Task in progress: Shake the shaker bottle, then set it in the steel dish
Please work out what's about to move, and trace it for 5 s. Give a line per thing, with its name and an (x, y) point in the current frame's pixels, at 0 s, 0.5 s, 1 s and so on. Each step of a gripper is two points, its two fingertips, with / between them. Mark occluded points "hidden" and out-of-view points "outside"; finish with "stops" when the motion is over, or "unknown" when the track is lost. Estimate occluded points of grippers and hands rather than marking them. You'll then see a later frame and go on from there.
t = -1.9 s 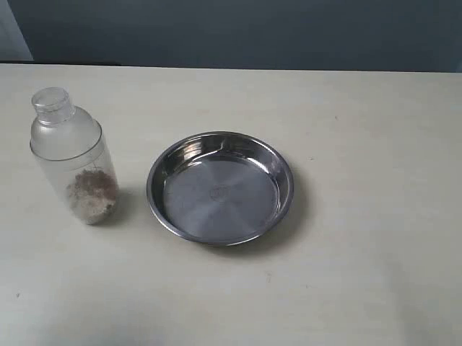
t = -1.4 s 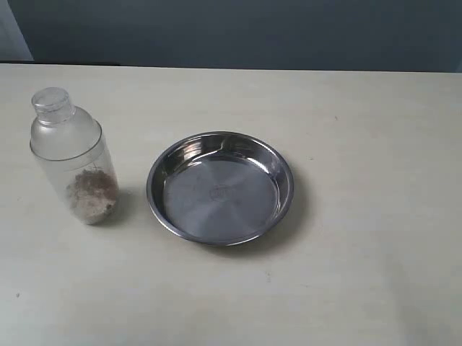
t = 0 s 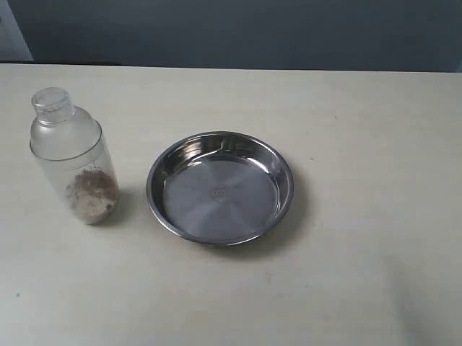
clear plastic shaker bottle: (74, 155) (74, 155) (74, 155) (75, 155) (78, 153) (81, 151) (84, 148) (67, 129) (43, 103) (52, 61) (106, 46)
robot's left gripper: outside outside/(49, 102) (2, 62)/(70, 81) (41, 95)/(100, 112) (70, 123)/(119, 142) (77, 136)/(123, 156) (77, 133)/(124, 154) (86, 133)/(129, 151) (28, 96)/(79, 94) (45, 45)/(88, 43) (112, 61)/(167, 55)

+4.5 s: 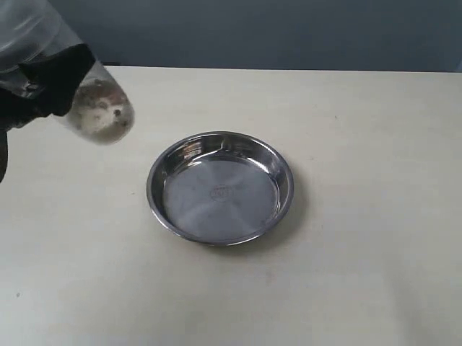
clear plastic shaker bottle: (52, 61) (106, 46) (159, 30) (203, 24) (204, 56) (206, 87) (212, 97) (205, 90) (220, 100) (221, 73) (233, 48)
robot's left gripper: (45, 45)/(88, 43) (112, 61)/(167, 55) (136, 10)/(195, 8) (214, 30)/(266, 75) (184, 39)/(243, 57) (229, 90)/(281, 124) (195, 87)/(249, 111) (212, 88)/(268, 113) (211, 95)/(268, 119) (193, 20)/(262, 32) (224, 54)/(291, 82)

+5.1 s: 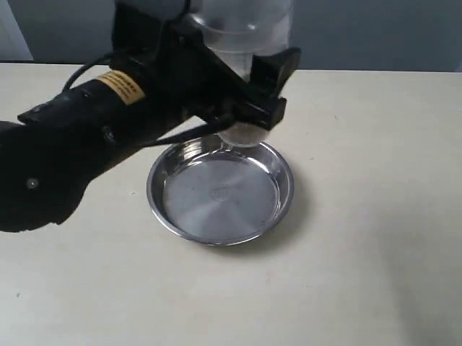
clear plastic shaker bottle: (243, 45) (227, 62) (205, 92) (191, 112) (195, 84) (188, 33) (190, 39) (193, 46) (214, 72) (209, 21) (200, 19)
robot's left gripper: (220, 29)/(292, 56) (217, 24)/(289, 55) outside/(263, 25) (165, 63)/(231, 82) (201, 52)/(268, 80) (171, 17)/(243, 38) (196, 105)/(256, 133) outside (192, 15)/(263, 40) outside outside/(262, 10)

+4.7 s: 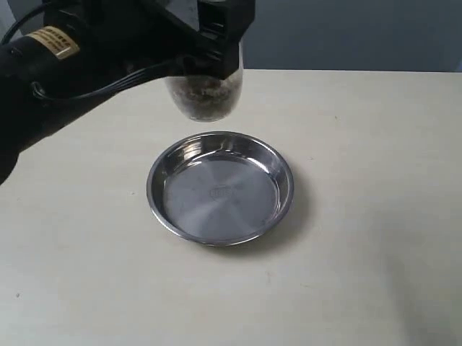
clear plastic shaker bottle: (199, 20) (202, 18) (205, 15) (208, 13) (190, 8) (184, 65) (201, 78) (210, 61) (210, 33) (219, 76) (187, 39)
robot's left gripper: outside outside (187, 21)/(254, 39) outside/(266, 18) outside outside/(245, 0) (180, 60)/(240, 81) (188, 0)/(257, 20) (199, 22)/(265, 44) (209, 38)/(271, 67) outside

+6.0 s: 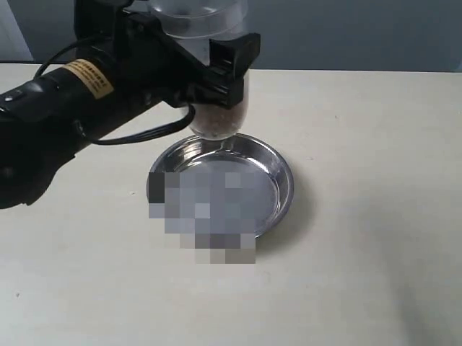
clear plastic shaker bottle: (206, 42) (210, 72) (213, 106) (215, 131) (220, 141) (220, 144) (218, 144) (223, 145) stops
robot's left gripper: (193, 13)/(260, 34) (208, 50)/(267, 76) (199, 95)/(253, 112) (202, 114)/(252, 132) (202, 125)/(251, 143) (208, 130)/(256, 150) (198, 130)/(251, 150) (207, 108)/(263, 132) (201, 66)/(264, 94) outside/(237, 14) outside

